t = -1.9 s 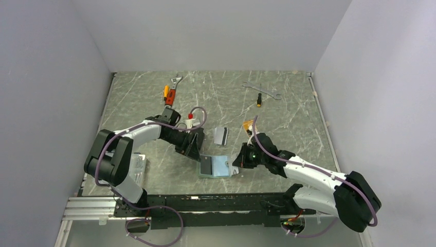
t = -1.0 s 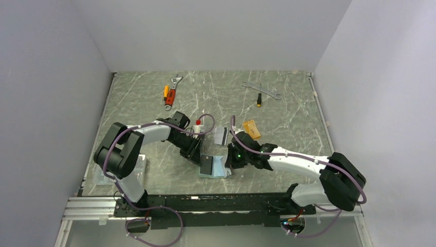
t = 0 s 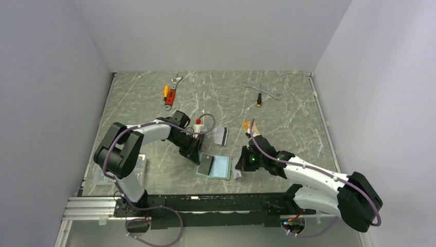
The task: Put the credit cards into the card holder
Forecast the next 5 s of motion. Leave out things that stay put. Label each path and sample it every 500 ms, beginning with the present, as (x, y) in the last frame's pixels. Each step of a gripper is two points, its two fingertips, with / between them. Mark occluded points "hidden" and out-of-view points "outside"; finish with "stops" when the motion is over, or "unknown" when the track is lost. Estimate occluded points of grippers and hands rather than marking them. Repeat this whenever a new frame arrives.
silver credit card: (237, 173) (236, 170) (234, 173) (233, 172) (232, 172) (230, 172) (230, 170) (233, 171) (232, 172) (229, 169) (221, 164)
robot's right gripper: (236, 167)/(237, 167) (235, 164)/(235, 164) (233, 169)/(233, 169) (233, 170)/(233, 170) (232, 170)/(233, 170) (230, 170)/(231, 170) (230, 167)/(230, 167) (233, 169)/(233, 169) (232, 170)/(232, 170) (229, 168)/(229, 168) (220, 162)/(220, 162)

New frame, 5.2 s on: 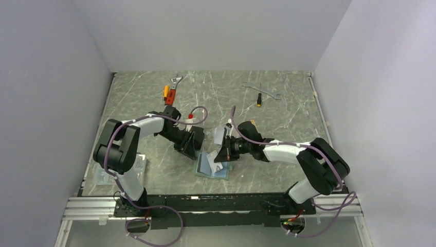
silver credit card: (215, 162) (214, 164) (217, 165) (218, 168) (219, 170) (217, 167) (216, 165) (215, 163) (215, 163) stops
robot's left gripper: (194, 158)/(196, 158) (194, 158)/(197, 158) (195, 161)/(197, 161) (196, 162)/(197, 162) (196, 162)/(197, 162) (196, 162)/(197, 162) (197, 163)/(198, 164) stops
robot's right gripper: (215, 160)/(215, 161) (213, 162)/(213, 162) (217, 164)/(217, 164) (218, 166)/(218, 166) (219, 169)/(219, 169) (216, 166)/(216, 166) (215, 162)/(216, 162) (213, 162)/(214, 162) (211, 161)/(216, 163) (207, 163)/(217, 163) (209, 167)/(221, 165)

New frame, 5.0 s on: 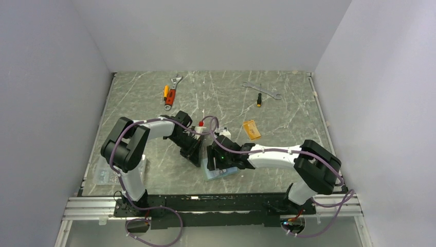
robot's left gripper: (199, 165)/(199, 166) (201, 164)/(201, 164) (202, 164)/(202, 164) (202, 164)/(202, 164) (201, 165)/(201, 165) (202, 165)/(202, 165) (202, 164)/(202, 165) (200, 154)/(201, 155) (210, 116)/(218, 126) (211, 111)/(221, 121) (227, 113)/(237, 119)
robot's right gripper: (208, 167)/(221, 165) (209, 169)/(222, 166) (216, 165)/(226, 164) (211, 171)/(220, 169) (213, 166)/(222, 164) (212, 171)/(221, 169) (207, 170)/(216, 168) (217, 144)/(228, 143) (250, 123)/(263, 129) (259, 116)/(273, 125) (258, 118)/(270, 127)

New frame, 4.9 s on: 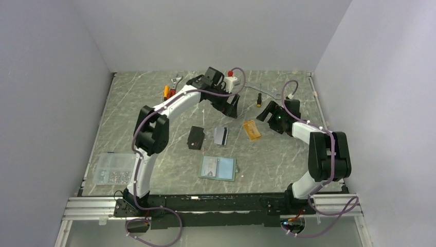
robot's left gripper: (226, 110)/(236, 117) (237, 120)/(248, 126) (238, 119)/(249, 126) (239, 124)/(246, 131) (233, 120)/(241, 129) (235, 119)/(243, 129) (237, 120)/(245, 131) (240, 122)/(247, 134) stops
robot's right gripper: (258, 117)/(270, 126) (255, 120)/(265, 127) (249, 123)/(256, 129) (248, 130)/(254, 135) (248, 128)/(255, 134) (252, 128)/(256, 132) (251, 128)/(255, 133) (251, 131)/(254, 135) (252, 136)/(253, 137) stops

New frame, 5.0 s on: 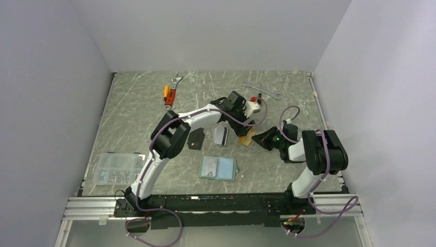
orange credit card: (247, 136) (247, 136) (248, 136) (249, 135) (248, 133) (245, 130) (243, 129) (243, 128) (241, 130) (245, 136) (235, 163)
robot's left gripper: (238, 123)/(246, 136) (240, 124)/(247, 137) (233, 125)/(241, 134) (230, 132)/(239, 137) (234, 132)/(240, 132) (240, 131)/(243, 130) (242, 131)/(243, 131) (243, 129)/(243, 129) (240, 131)/(240, 130) (220, 141)/(222, 141) (205, 158)/(208, 161)
robot's right gripper: (253, 137)/(253, 138) (252, 137)/(253, 138) (254, 140)/(255, 140) (255, 134)/(255, 134) (253, 132)/(253, 132) (250, 129)/(250, 129) (248, 128)/(248, 128) (245, 127)/(246, 129) (242, 127)/(242, 127) (248, 133)/(248, 133) (237, 161)/(237, 161)

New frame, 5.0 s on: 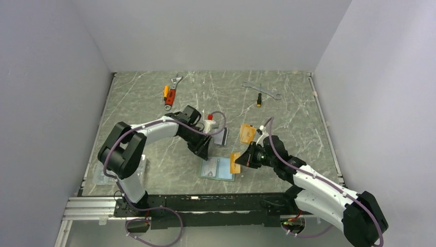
orange credit card: (235, 163) (237, 168) (236, 170) (236, 171) (234, 170) (226, 167) stops
robot's left gripper: (205, 157)/(208, 159) (204, 161)/(207, 164) (205, 162)/(207, 164) (205, 162)/(207, 164) (205, 162)/(207, 164) (202, 155)/(203, 157) (200, 153)/(201, 156) (204, 160)/(204, 163) (200, 160)/(200, 164) stops
robot's right gripper: (236, 160)/(237, 160) (238, 166)/(238, 166) (237, 168)/(237, 168) (236, 168)/(236, 168) (234, 168)/(234, 168) (227, 166)/(228, 166) (223, 163)/(223, 163) (224, 165)/(224, 166) stops

